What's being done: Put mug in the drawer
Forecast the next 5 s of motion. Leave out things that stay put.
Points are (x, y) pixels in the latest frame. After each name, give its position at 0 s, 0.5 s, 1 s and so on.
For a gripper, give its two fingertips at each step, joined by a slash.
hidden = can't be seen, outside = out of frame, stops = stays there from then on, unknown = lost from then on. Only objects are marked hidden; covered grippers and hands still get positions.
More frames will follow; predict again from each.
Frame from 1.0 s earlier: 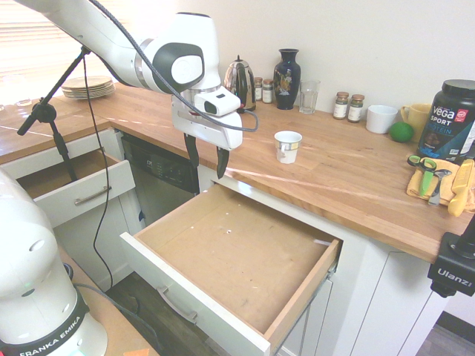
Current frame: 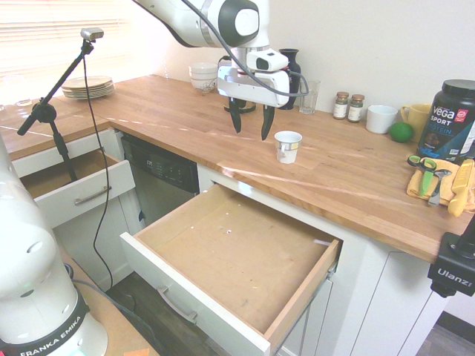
gripper: (264, 138)/(241, 131) (286, 123)/(264, 117) (296, 131)/(275, 124) (293, 138)/(272, 132) (292, 147)/(272, 141) (289, 150)/(269, 144) (289, 155)/(269, 148) (289, 155)/(271, 149) (286, 154)/(276, 150) (282, 152)/(281, 151) (282, 148)/(282, 148)

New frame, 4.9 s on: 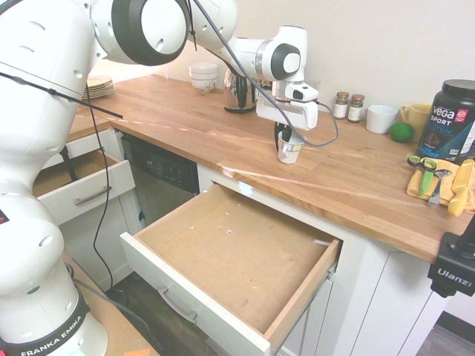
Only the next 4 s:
white patterned mug: (290, 147) (289, 136) (278, 136) (263, 147) (245, 180) (238, 228) (242, 250) stops
gripper: (282, 150)/(282, 150) (280, 136)/(280, 136) (273, 134)/(273, 134) (253, 142)/(253, 142) (235, 176)/(235, 176) (226, 224)/(226, 224) (234, 252)/(234, 252) stops

